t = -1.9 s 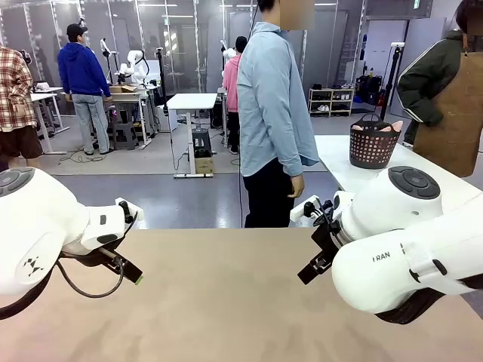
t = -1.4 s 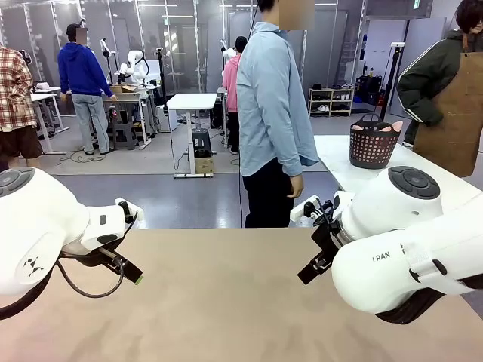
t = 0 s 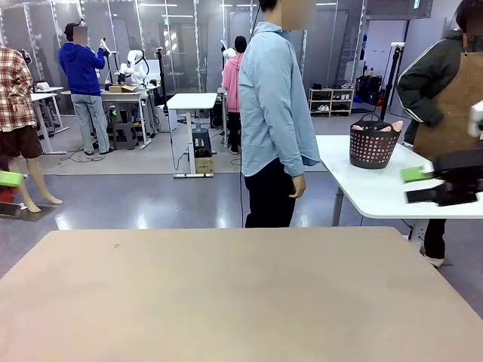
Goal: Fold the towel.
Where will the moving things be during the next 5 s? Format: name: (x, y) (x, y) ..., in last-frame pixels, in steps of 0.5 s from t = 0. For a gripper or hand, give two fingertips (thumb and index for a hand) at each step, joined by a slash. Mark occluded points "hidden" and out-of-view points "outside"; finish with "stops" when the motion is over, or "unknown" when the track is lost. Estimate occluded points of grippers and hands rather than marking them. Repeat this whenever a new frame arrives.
black perforated basket: (374, 145) (374, 145) (374, 145) (372, 144) (359, 143) (334, 153) (287, 181) (242, 186) (283, 199) (336, 223) (358, 238)
pink towel: (375, 142) (375, 142) (375, 142) (373, 141) (360, 139) (335, 150) (286, 176) (240, 182) (282, 193) (335, 221) (357, 240)
hand on the left: (301, 194)/(291, 196) (302, 194)/(293, 196) (319, 181)/(312, 185) (362, 138)/(364, 146) (345, 140)/(351, 150) (312, 145)/(315, 159) (261, 161)/(263, 178) (218, 158)/(214, 169) (250, 163)/(249, 184) (294, 179)/(294, 207) (325, 170)/(325, 181)
hand on the right: outside outside outside (340, 122)/(346, 125) (338, 127)/(344, 132) (315, 135)/(318, 141) (278, 156)/(284, 160) (266, 159)/(269, 176) (302, 163)/(308, 175) (336, 181)/(348, 186) (353, 191)/(365, 194)
robot's left gripper: (25, 188)/(25, 213) outside outside stops
robot's right gripper: (401, 200)/(398, 179) outside outside stops

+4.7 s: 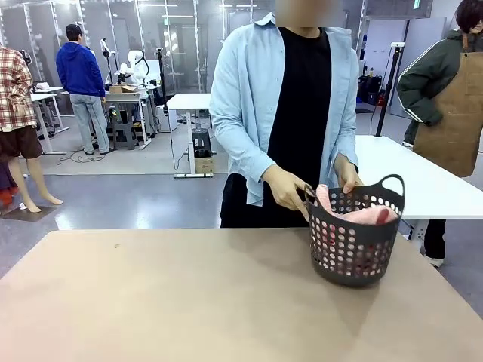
pink towel: (353, 235) (357, 243) (355, 252) (323, 130) (214, 215) (191, 255) (197, 255) (201, 252) (205, 249) (205, 245) (200, 241)
hand on the left: (310, 189)/(309, 218) (335, 175)/(334, 182) (362, 233)/(355, 244) (279, 113)/(279, 129) (216, 178)/(207, 188) (206, 206)/(195, 213) (214, 187)/(211, 194) (203, 193)/(198, 201) (186, 206)/(178, 215) (167, 211)/(160, 219) (146, 202)/(145, 208)
hand on the right: (346, 191)/(361, 194) (355, 191)/(366, 195) (355, 190)/(360, 196) (355, 189)/(360, 195) (355, 189)/(360, 195) (305, 196)/(308, 210) (231, 186)/(232, 205) (233, 184)/(233, 201) (254, 186)/(254, 199) (269, 186)/(268, 197) (276, 183)/(272, 194)

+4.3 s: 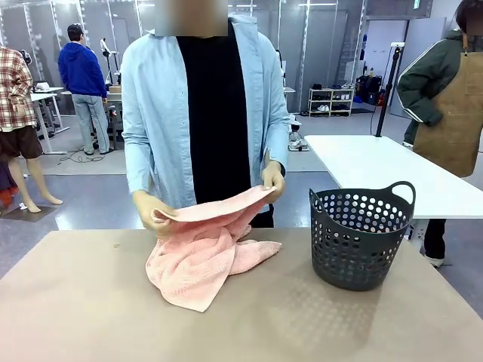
pink towel: (207, 247) (202, 242) (197, 238) (192, 234) (198, 228) (201, 228) (203, 228) (203, 227) (202, 224) stops
hand on the left: (176, 214)/(166, 223) (155, 205)/(151, 212) (134, 196)/(136, 202) (112, 187)/(122, 191) (119, 178)/(128, 183) (121, 175)/(128, 182) (124, 176)/(130, 183) (122, 176)/(129, 183) (118, 172)/(125, 178) (117, 168)/(124, 174) (116, 166)/(120, 173)
hand on the right: (266, 187)/(266, 198) (273, 184)/(270, 195) (280, 182)/(274, 192) (288, 179)/(278, 189) (300, 170)/(290, 179) (308, 171)/(298, 181) (314, 172)/(304, 182) (314, 170)/(304, 179) (310, 164)/(300, 173) (308, 160)/(299, 169) (308, 159)/(299, 168)
robot's left gripper: outside outside outside outside outside outside (24, 138)/(11, 121) (23, 135)/(13, 116) (93, 119)/(100, 97) (112, 133)/(127, 111) (131, 155)/(146, 133)
robot's right gripper: outside outside outside outside outside/(479, 148) (421, 120)/(405, 122) (389, 132)/(371, 139) (389, 127)/(373, 134) (329, 123)/(327, 143) (294, 116)/(305, 139) (278, 131)/(285, 152)

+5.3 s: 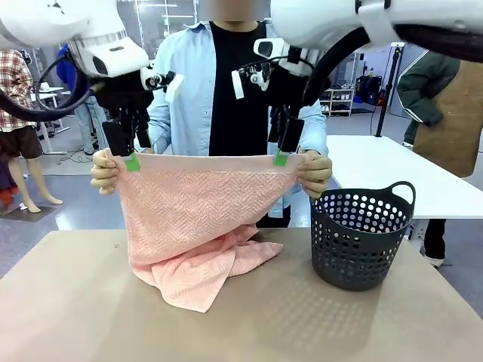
pink towel: (199, 219) (198, 219) (198, 219) (198, 218) (198, 217) (197, 218) (197, 218) (200, 207) (204, 194) (206, 208) (204, 242)
hand on the left: (115, 164)/(118, 171) (113, 164)/(117, 172) (112, 164)/(116, 172) (111, 165)/(115, 172) (112, 178)/(115, 185) (117, 207)/(118, 217) (122, 237)/(120, 249) (135, 212)/(135, 223) (150, 173)/(152, 182) (166, 167)/(170, 176) (182, 198)/(186, 208)
hand on the right: (307, 157)/(299, 166) (305, 156)/(298, 165) (303, 155)/(297, 164) (303, 154)/(296, 163) (298, 164)/(292, 173) (288, 188)/(285, 198) (278, 213)/(278, 223) (273, 193)/(271, 202) (270, 162)/(264, 170) (263, 161)/(256, 169) (255, 194)/(247, 203)
robot's left gripper: (136, 171)/(149, 149) (142, 187)/(151, 171) (146, 186)/(150, 177) (147, 183)/(148, 182) stops
robot's right gripper: (273, 145)/(278, 166) (274, 161)/(277, 182) (268, 178)/(268, 183) (264, 178)/(265, 183) stops

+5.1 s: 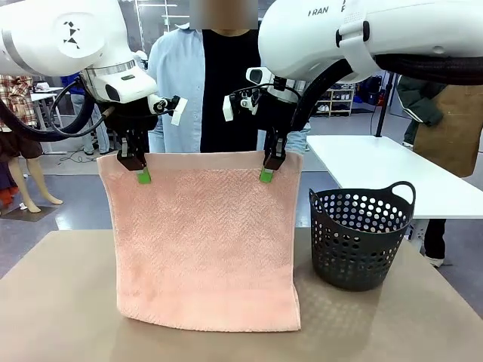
pink towel: (203, 241) (203, 241) (203, 241) (203, 241) (202, 237) (203, 237) (204, 232) (204, 227) (206, 223) (209, 219) (209, 216)
hand on the left: (185, 201)/(189, 210) (183, 201)/(187, 210) (170, 198)/(174, 208) (135, 177)/(139, 187) (112, 151)/(102, 160) (106, 153)/(113, 167) (107, 147)/(115, 160) (108, 142)/(116, 153) (109, 135)/(119, 145) (110, 127)/(122, 137) (110, 122)/(121, 134)
hand on the right: (254, 196)/(246, 206) (266, 198)/(259, 208) (270, 196)/(263, 206) (281, 176)/(275, 186) (295, 149)/(313, 170) (291, 150)/(287, 161) (292, 144)/(287, 154) (292, 138)/(287, 148) (295, 132)/(290, 141) (299, 126)/(293, 135) (301, 124)/(294, 133)
robot's left gripper: (147, 182)/(147, 181) (147, 182)/(147, 181) (147, 182)/(147, 181) (147, 182)/(147, 181) (147, 182)/(147, 181) (146, 183)/(148, 179) (143, 180)/(151, 162) (132, 149)/(143, 127) (127, 141)/(137, 120) (135, 148)/(144, 127) (147, 159)/(149, 153)
robot's right gripper: (264, 180)/(264, 181) (264, 180)/(264, 181) (264, 180)/(264, 181) (264, 180)/(264, 181) (264, 180)/(264, 181) (264, 179)/(264, 182) (264, 165)/(265, 182) (265, 133)/(267, 154) (265, 121)/(269, 142) (266, 129)/(272, 149) (266, 149)/(268, 156)

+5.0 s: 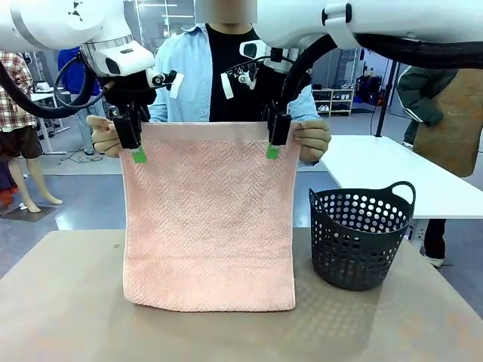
pink towel: (209, 216) (207, 218) (206, 219) (205, 219) (205, 219) (206, 208) (208, 191) (206, 185) (204, 179) (204, 171) (204, 173)
hand on the left: (110, 122)/(121, 134) (108, 127)/(119, 137) (105, 132)/(118, 140) (100, 164)/(119, 174) (115, 220)/(121, 235) (133, 238)/(133, 254) (149, 226)/(150, 239) (144, 220)/(149, 231) (132, 164)/(134, 175) (121, 125)/(117, 137) (119, 129)/(122, 142)
hand on the right: (301, 124)/(294, 133) (297, 127)/(293, 136) (295, 129)/(294, 137) (289, 167)/(291, 181) (288, 228)/(292, 245) (286, 245)/(288, 261) (281, 231)/(281, 242) (285, 214)/(281, 227) (290, 160)/(289, 173) (293, 128)/(304, 134) (293, 132)/(293, 138)

